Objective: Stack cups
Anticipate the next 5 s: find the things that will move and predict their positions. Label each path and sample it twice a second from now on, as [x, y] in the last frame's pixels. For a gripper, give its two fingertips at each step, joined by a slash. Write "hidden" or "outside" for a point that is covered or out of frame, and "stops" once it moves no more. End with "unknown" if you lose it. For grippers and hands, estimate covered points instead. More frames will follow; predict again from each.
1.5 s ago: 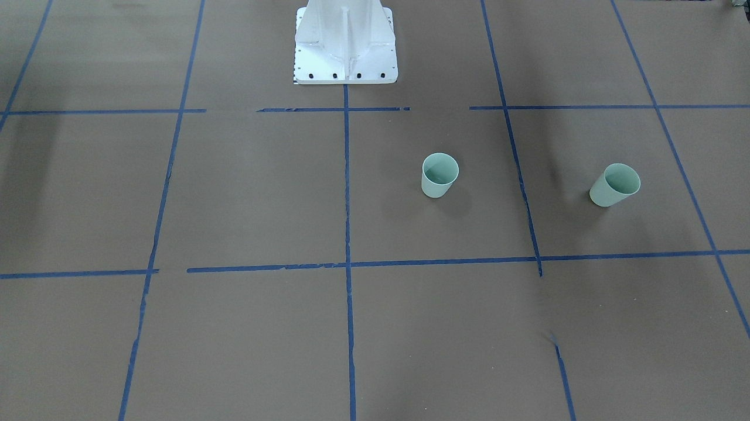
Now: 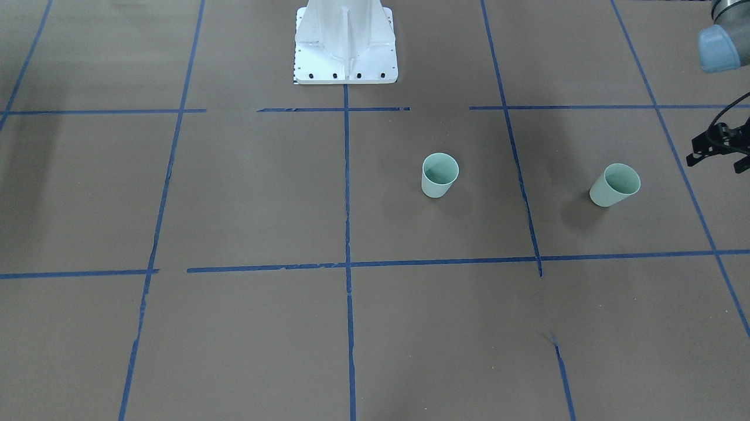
mint green cup: [614, 185] [614, 185] [612, 184] [607, 182] [602, 179] [547, 171] [483, 162] [454, 160] [441, 168] stops
robot's left gripper: [733, 169]/[689, 162] [677, 177]/[638, 174] [655, 180]/[621, 179] [629, 181]/[625, 181] [621, 178]/[620, 178] [583, 165]/[582, 165] [499, 157]/[498, 158] [469, 150]/[468, 150] [467, 152]/[465, 153] [485, 148]/[455, 157] [564, 165]/[522, 165]

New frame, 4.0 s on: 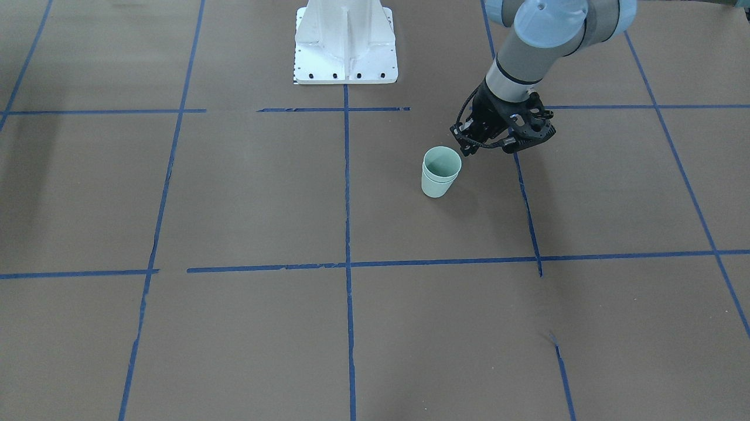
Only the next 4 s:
robot's left gripper: [467, 152]/[464, 153] [486, 148]/[455, 157] [569, 166]/[526, 165] [732, 169]/[681, 160] outside outside stops

